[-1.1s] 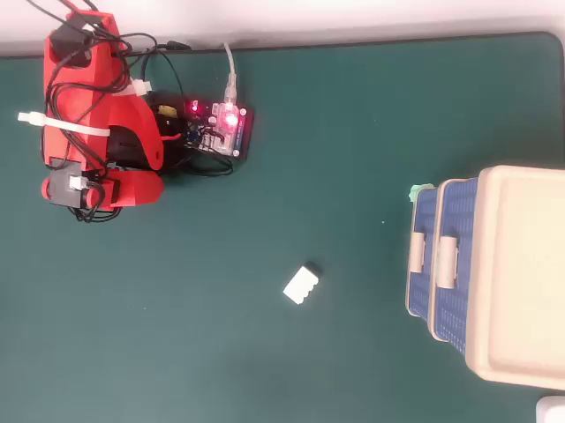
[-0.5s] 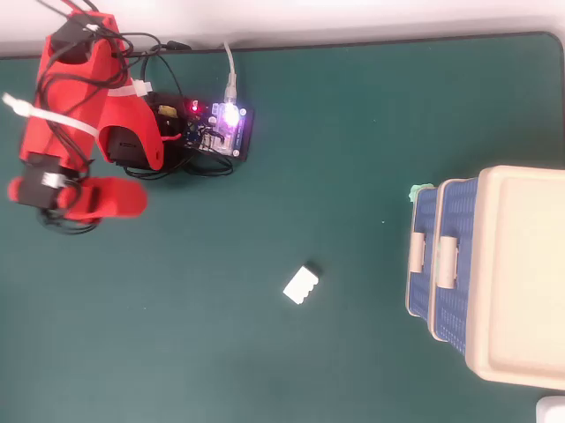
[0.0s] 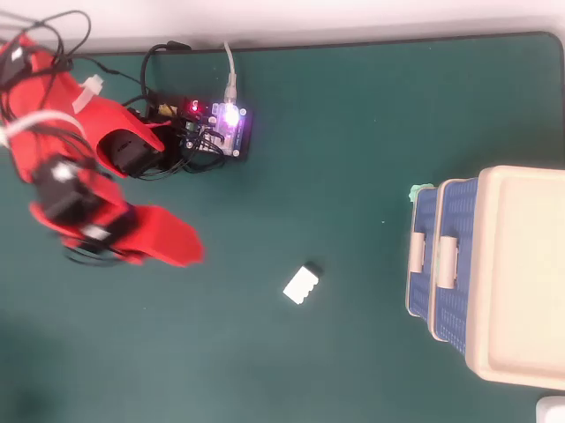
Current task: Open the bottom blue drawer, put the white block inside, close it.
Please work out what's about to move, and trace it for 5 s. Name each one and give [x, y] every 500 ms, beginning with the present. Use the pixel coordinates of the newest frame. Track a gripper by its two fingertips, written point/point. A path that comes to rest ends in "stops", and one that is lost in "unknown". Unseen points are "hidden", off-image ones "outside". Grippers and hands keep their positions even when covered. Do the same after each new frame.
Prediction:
blue drawer with beige handle: [457, 256] [457, 256] [457, 256] [457, 256] [457, 256] [437, 255] [404, 253] [397, 253] stops
gripper: [185, 273]/[214, 271] [387, 255]/[406, 246] [412, 237]/[420, 226] [428, 243]/[436, 233] [435, 246]/[438, 242] [420, 242]/[423, 240] [358, 259]/[364, 258] [279, 267]/[299, 276] [286, 289]/[310, 304] [301, 295]/[325, 309] [302, 282]/[321, 292]

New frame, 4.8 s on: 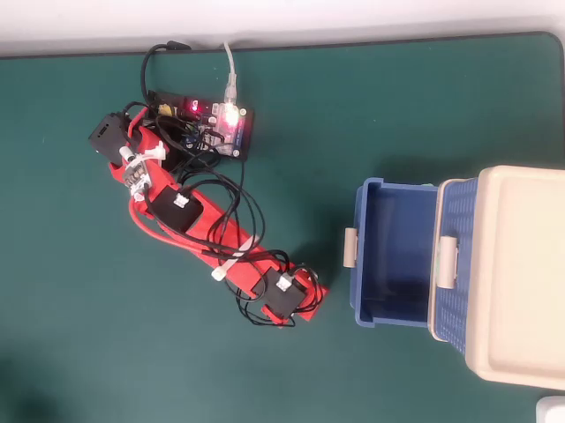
white block: hidden hidden [317, 248] [355, 247] [393, 246] [411, 246] hidden hidden hidden hidden hidden
blue drawer with beige handle: [397, 253] [397, 253] [397, 253] [397, 253] [397, 253] [404, 253] [437, 255] [457, 256] stops
gripper: [305, 288]/[329, 300] [289, 270]/[302, 277] [336, 250]/[354, 249] [404, 257]/[422, 254] [373, 244]/[408, 240] [317, 267]/[349, 260] [373, 270]/[403, 262] [417, 265]/[447, 256] [218, 314]/[253, 316] [121, 232]/[150, 229] [131, 207]/[158, 204]

